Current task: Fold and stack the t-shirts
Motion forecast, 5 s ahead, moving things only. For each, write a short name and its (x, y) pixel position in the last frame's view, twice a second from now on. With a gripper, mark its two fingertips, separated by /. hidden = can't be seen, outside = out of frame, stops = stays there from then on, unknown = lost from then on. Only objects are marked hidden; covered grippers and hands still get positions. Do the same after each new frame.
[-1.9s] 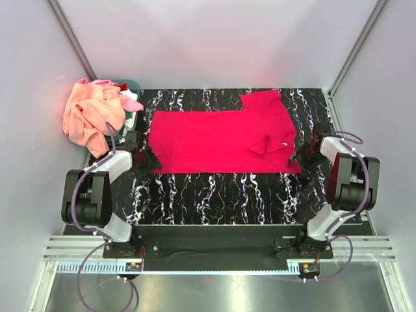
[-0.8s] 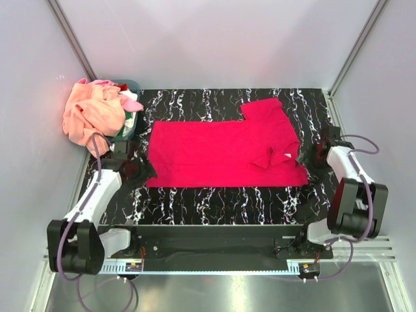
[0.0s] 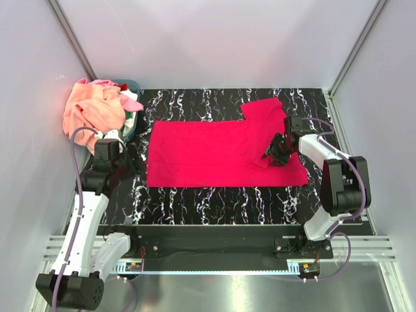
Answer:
robot's right gripper: (262, 158)/(270, 164) (262, 158)/(269, 164) (261, 159)/(268, 163) (251, 136)/(258, 141) (263, 146)/(272, 151) (270, 164)/(276, 166) (269, 162)/(275, 164) (273, 162)/(273, 162) (276, 137)/(286, 140) (282, 106)/(297, 113) (281, 97)/(292, 106)

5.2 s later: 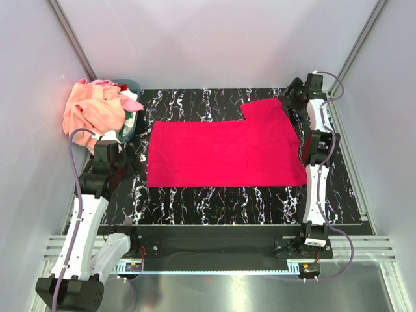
red t-shirt: (230, 150) (230, 150) (230, 151) (228, 152) (227, 154) (227, 153) (227, 154) (227, 156) (227, 158) (226, 160) (226, 163)
robot's left gripper: (124, 171)/(141, 165) (123, 171)/(141, 165) (122, 172)/(140, 165) (134, 143)/(148, 137) (146, 122)/(158, 117) (151, 125)/(161, 120) (157, 123)/(157, 123) (155, 128)/(155, 128) (152, 129)/(152, 129) (149, 127)/(149, 127) (152, 134)/(152, 134)
robot's right gripper: (279, 96)/(288, 105) (269, 104)/(270, 105) (266, 109)/(266, 109) (262, 109)/(262, 109) (264, 125)/(264, 125) (266, 120)/(266, 120) (268, 120)/(268, 120) (280, 126)/(280, 126) (289, 128)/(289, 128) (295, 132)/(295, 132) (298, 137)/(298, 137)

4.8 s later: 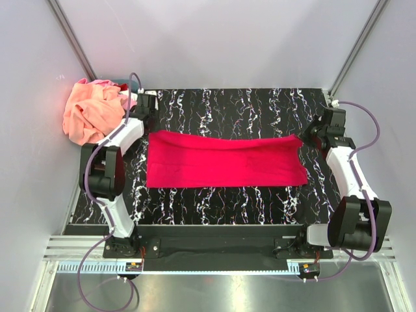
robot's left gripper: (153, 129)/(153, 129) (144, 145)/(152, 144) (134, 152)/(151, 147) (144, 150)/(159, 145) (142, 166)/(158, 163) stops
robot's right gripper: (297, 134)/(297, 134) (299, 151)/(300, 152) (298, 153)/(306, 162) (286, 148)/(295, 157) (268, 138)/(278, 142) (264, 143)/(274, 147) (266, 145)/(271, 146) (268, 146)/(268, 146) (267, 157)/(267, 157) (261, 178)/(261, 178) (253, 178)/(257, 179)

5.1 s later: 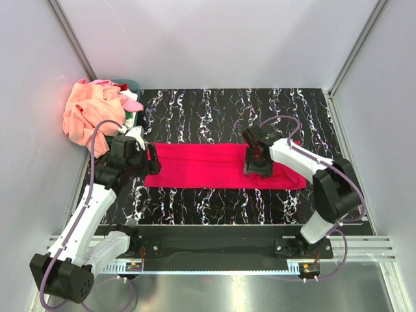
red t-shirt: (226, 166) (226, 166) (226, 166) (226, 166) (226, 166) (226, 166) (225, 166) (224, 169) (224, 169) (224, 170) (220, 173)
robot's left gripper: (144, 167)/(160, 166) (144, 167)/(160, 166) (144, 167)/(160, 165) (144, 167)/(160, 165) (146, 165)/(163, 163) (185, 147)/(198, 147) (187, 151)/(199, 152) (181, 164)/(193, 166) (171, 178)/(187, 181) (187, 158)/(199, 161) (177, 174)/(190, 176)
robot's right gripper: (249, 176)/(262, 178) (238, 143)/(238, 143) (237, 150)/(237, 150) (240, 165)/(240, 165) (246, 186)/(246, 186) (242, 202)/(249, 203) (236, 199)/(243, 201) (235, 199)/(241, 200) (242, 195)/(251, 197) (250, 186)/(260, 189) (252, 190)/(262, 192)

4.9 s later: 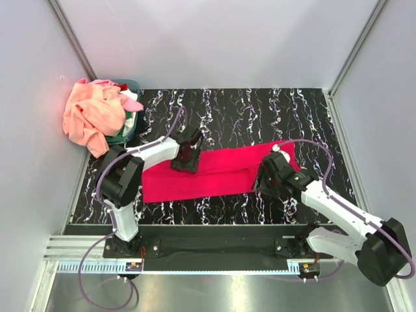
red t-shirt: (222, 172) (214, 181) (211, 178) (208, 164) (220, 157) stops
robot's left gripper: (180, 170)/(193, 172) (171, 185)/(185, 187) (171, 183)/(186, 185) (186, 188)/(199, 187) (211, 203)/(225, 202) (185, 200)/(201, 200) (182, 211)/(196, 211) (189, 217)/(201, 216) (194, 218)/(204, 217) (199, 221)/(199, 221) (201, 214)/(201, 214)
robot's right gripper: (252, 188)/(262, 191) (257, 183)/(267, 186) (251, 168)/(259, 172) (226, 121)/(234, 126) (213, 102)/(222, 112) (235, 92)/(249, 102) (250, 204)/(268, 211) (246, 213)/(257, 219) (246, 211)/(248, 212) (249, 212)/(249, 212) (255, 215)/(255, 215)

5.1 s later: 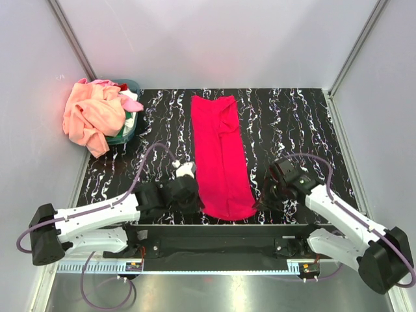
red t-shirt: (221, 159) (220, 148) (219, 141) (218, 138) (218, 138) (218, 138) (218, 138) (218, 138) (219, 141) (222, 154) (224, 171)
robot's left gripper: (203, 205)/(203, 205) (197, 169)/(197, 169) (198, 145)/(198, 145) (196, 141)/(196, 141) (183, 133)/(194, 131) (184, 171)/(196, 169) (189, 178)/(199, 176) (192, 180)/(200, 177) (201, 176)/(201, 176) (208, 187)/(208, 187) (200, 196)/(200, 196)
robot's right gripper: (254, 208)/(254, 208) (247, 165)/(247, 165) (246, 141)/(246, 141) (240, 135)/(240, 135) (238, 135)/(251, 139) (244, 165)/(255, 170) (241, 167)/(247, 171) (243, 171)/(243, 171) (243, 171)/(243, 171) (252, 186)/(252, 186) (258, 192)/(258, 192)

